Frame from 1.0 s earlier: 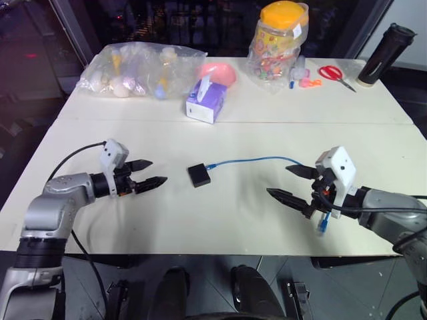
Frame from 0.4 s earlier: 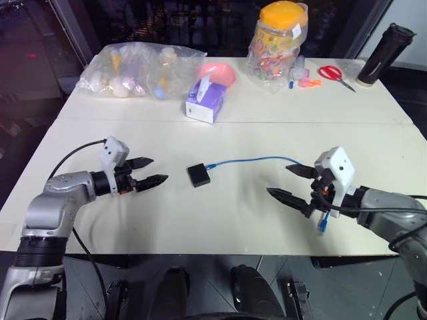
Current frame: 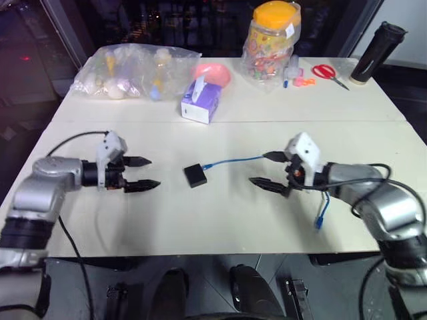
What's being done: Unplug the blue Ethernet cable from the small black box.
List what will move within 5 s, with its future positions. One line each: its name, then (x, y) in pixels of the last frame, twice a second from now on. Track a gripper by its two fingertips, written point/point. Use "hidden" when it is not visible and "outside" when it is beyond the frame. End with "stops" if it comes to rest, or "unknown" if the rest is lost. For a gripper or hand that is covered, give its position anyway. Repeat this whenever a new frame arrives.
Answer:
small black box: (195, 175) (190, 177) (194, 168) (205, 152) (214, 141) (218, 137) (215, 131) (220, 129) (226, 127) (229, 124) (229, 121)
blue Ethernet cable: (288, 160) (283, 160) (285, 157) (294, 153) (301, 150) (304, 144) (303, 133) (315, 134) (328, 134) (332, 134) (325, 134)
left gripper: (152, 162)/(161, 183) (149, 164)/(161, 186) (162, 156)/(174, 174) (194, 142)/(202, 157) (214, 135)/(218, 145) (218, 136)/(216, 141) (221, 131)/(218, 134) (226, 129)/(222, 132) (232, 128)/(226, 130) (235, 125)/(229, 128) (235, 121)/(229, 124)
right gripper: (262, 155)/(249, 179) (223, 154)/(217, 170) (216, 150)/(215, 156) (226, 133)/(226, 138) (236, 122)/(236, 126) (248, 118)/(244, 125) (269, 117)/(252, 135) (265, 116)/(249, 128) (261, 116)/(247, 121) (260, 116)/(245, 118) (251, 118)/(236, 122)

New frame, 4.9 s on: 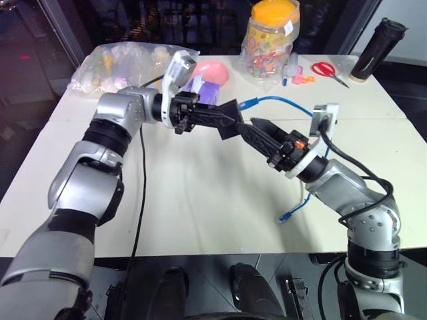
small black box: (229, 120) (228, 124) (227, 127) (227, 130) (229, 130) (230, 130) (227, 128) (216, 121) (227, 141) (224, 144) (227, 145)
blue Ethernet cable: (325, 133) (326, 136) (327, 137) (335, 141) (330, 140) (329, 140) (347, 146) (378, 171) (364, 188) (354, 193) (355, 193)
left gripper: (236, 121)/(230, 123) (234, 125)/(228, 127) (233, 128)/(227, 131) (233, 131)/(227, 133) (235, 131)/(229, 133) (236, 132)/(230, 134) (233, 130)/(227, 132) (222, 121)/(218, 125) (233, 137)/(233, 143) (224, 138)/(229, 148) (218, 139)/(230, 161)
right gripper: (250, 119)/(236, 123) (252, 116)/(238, 120) (250, 116)/(240, 119) (248, 117)/(242, 118) (249, 117)/(239, 118) (248, 116)/(239, 116) (257, 112)/(253, 112) (306, 112)/(302, 111) (306, 142)/(298, 146) (310, 151)/(279, 163) (314, 145)/(280, 156)

